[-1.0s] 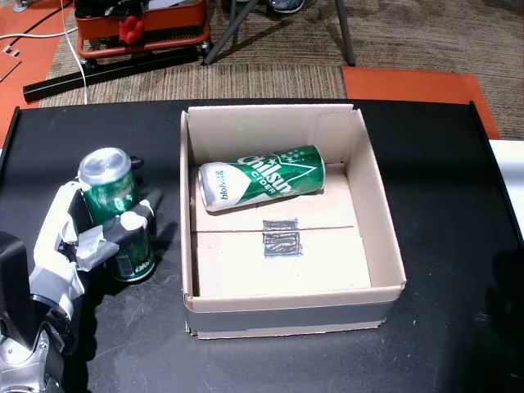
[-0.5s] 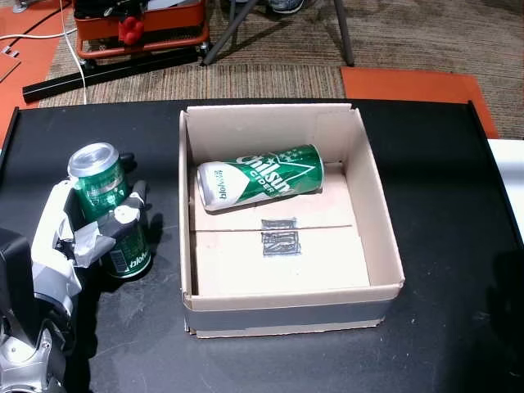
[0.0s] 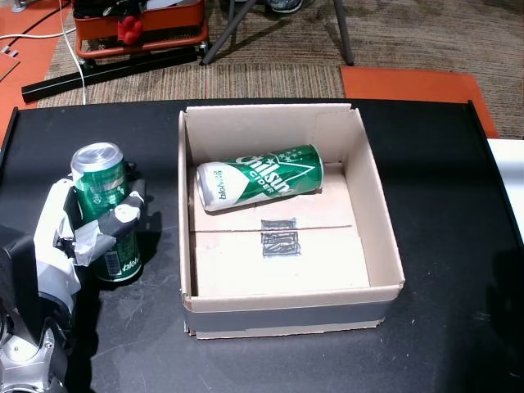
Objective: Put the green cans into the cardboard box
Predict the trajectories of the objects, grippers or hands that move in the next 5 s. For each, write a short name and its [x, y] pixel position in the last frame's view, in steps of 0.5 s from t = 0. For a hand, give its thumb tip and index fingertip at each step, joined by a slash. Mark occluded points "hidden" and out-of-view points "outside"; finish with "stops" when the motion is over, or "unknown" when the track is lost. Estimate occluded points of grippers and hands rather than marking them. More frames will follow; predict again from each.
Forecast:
green soda can: [107, 213] [109, 211] [135, 183] [206, 102] [316, 65] [336, 113] [300, 122] [271, 132] [268, 142] [267, 156] [266, 197]
green soda can: [260, 178] [260, 178] [263, 178] [263, 177] [277, 175] [244, 175] [250, 175] [255, 175] [255, 175] [253, 174] [245, 166]
left robot hand: [140, 182]/[133, 167] [143, 181]/[136, 167] [176, 168]/[169, 151] [234, 120]/[248, 73] [321, 95]/[373, 45] [341, 141]/[391, 92] [314, 153]/[350, 98] [292, 164]/[316, 104] [286, 174]/[312, 112] [279, 188]/[309, 119] [263, 222]/[301, 140]

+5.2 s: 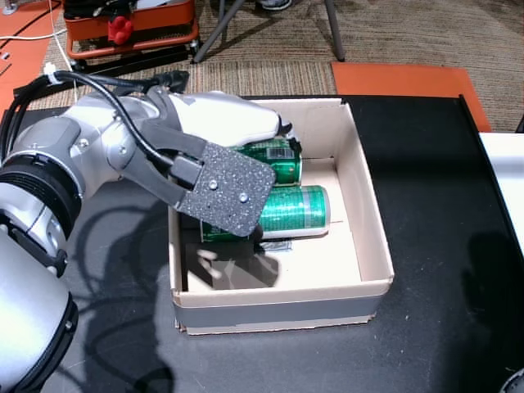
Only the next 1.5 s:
green soda can: [265, 214] [264, 220] [266, 222] [294, 223]
green soda can: [242, 163] [240, 163] [242, 166] [273, 167]
left robot hand: [257, 235]/[297, 149] [268, 194]/[284, 119] [259, 52]/[203, 0] [39, 131]/[80, 2]

